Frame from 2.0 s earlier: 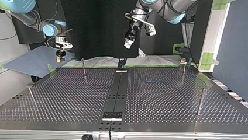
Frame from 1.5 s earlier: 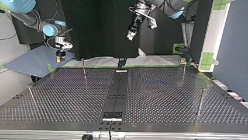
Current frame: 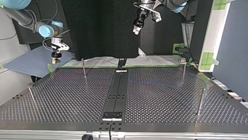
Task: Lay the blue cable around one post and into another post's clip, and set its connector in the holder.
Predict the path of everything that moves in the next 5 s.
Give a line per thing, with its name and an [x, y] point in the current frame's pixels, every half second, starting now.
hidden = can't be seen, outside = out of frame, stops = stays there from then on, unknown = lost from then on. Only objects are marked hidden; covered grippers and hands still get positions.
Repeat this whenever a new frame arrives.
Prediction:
blue cable: [148, 82] [147, 82] [146, 82] [146, 83] [143, 81] [140, 80] [140, 78] [140, 77] stops
robot's right gripper: [56, 61] [55, 65] [55, 68] [52, 70] [39, 71] [31, 73] [36, 71] [33, 74] [36, 76] [32, 77] [29, 78]

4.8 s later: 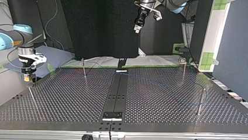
robot's right gripper: [30, 77] [29, 79] [32, 80] [31, 81] [29, 81] [31, 81] [32, 80] [31, 81] stops

